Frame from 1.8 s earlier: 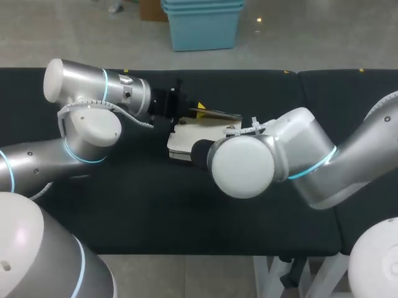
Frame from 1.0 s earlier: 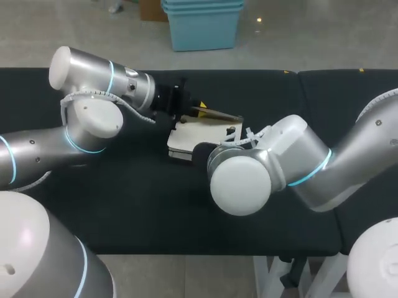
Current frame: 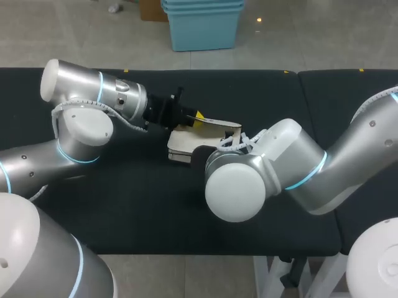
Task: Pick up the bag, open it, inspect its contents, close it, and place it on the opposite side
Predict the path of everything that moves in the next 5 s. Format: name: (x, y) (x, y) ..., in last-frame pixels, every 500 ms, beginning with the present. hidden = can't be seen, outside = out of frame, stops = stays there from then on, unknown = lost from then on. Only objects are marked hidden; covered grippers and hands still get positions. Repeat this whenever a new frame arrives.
robot's left gripper: (200, 119) (196, 111) (195, 120) (192, 128) (191, 127) (193, 126) (192, 133) (191, 132) (193, 133) stops

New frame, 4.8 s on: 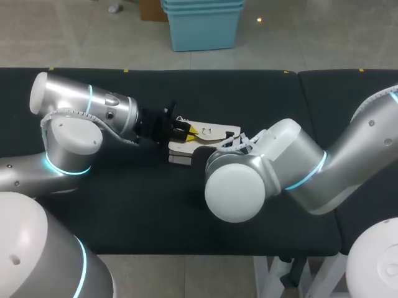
robot's left gripper: (194, 134) (194, 132) (194, 126) (188, 117) (181, 107) (176, 108) (183, 111) (173, 108) (170, 109) (165, 116) (170, 118)
robot's right gripper: (224, 154) (223, 154) (222, 154) (220, 150) (231, 127) (240, 116) (243, 109) (253, 105) (259, 105) (258, 119) (249, 127)

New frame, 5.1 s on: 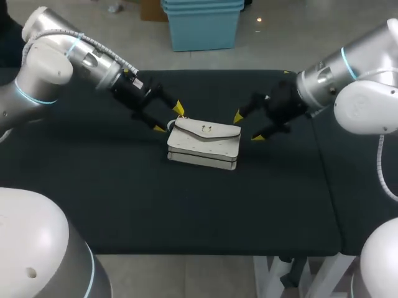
robot's left gripper: (171, 119) (176, 121) (179, 124) (179, 126) (180, 126) (179, 125) (182, 125) (182, 126) (179, 121) (155, 112) (144, 112)
robot's right gripper: (248, 129) (243, 137) (237, 139) (235, 141) (238, 141) (242, 138) (240, 140) (238, 139) (242, 137) (246, 138) (240, 146)

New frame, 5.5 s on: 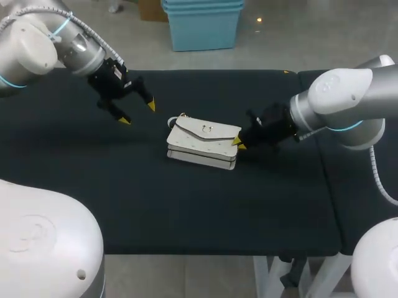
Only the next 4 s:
white flap handbag: (203, 142) (224, 137) (230, 135) (248, 127) (269, 119) (290, 110) (302, 104) (312, 99) (321, 94)
robot's left gripper: (139, 113) (126, 111) (127, 108) (120, 102) (104, 93) (101, 87) (98, 85) stops
robot's right gripper: (238, 145) (258, 134) (264, 131) (280, 121) (312, 106) (326, 103) (341, 96) (353, 88) (356, 86)

